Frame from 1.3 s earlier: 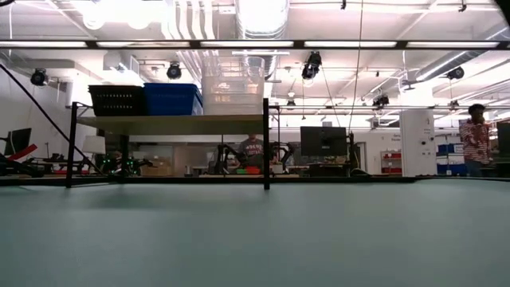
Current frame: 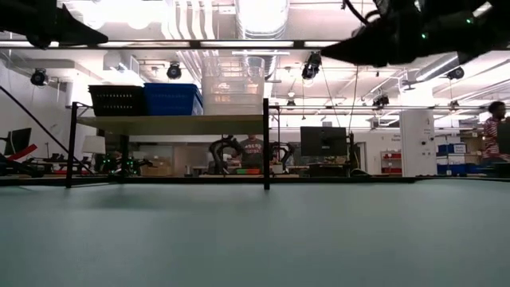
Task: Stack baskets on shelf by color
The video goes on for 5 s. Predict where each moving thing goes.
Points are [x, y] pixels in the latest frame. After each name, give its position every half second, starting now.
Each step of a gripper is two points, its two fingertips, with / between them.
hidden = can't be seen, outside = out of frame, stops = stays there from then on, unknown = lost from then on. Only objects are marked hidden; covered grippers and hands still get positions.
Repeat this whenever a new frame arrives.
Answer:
robot's left gripper: [107, 38]/[107, 38] [110, 36]/[110, 36] [110, 72]/[110, 72] [108, 84]/[108, 84] stops
robot's right gripper: [321, 50]/[321, 50] [359, 70]/[359, 70] [374, 68]/[374, 68] [373, 75]/[373, 75] stops

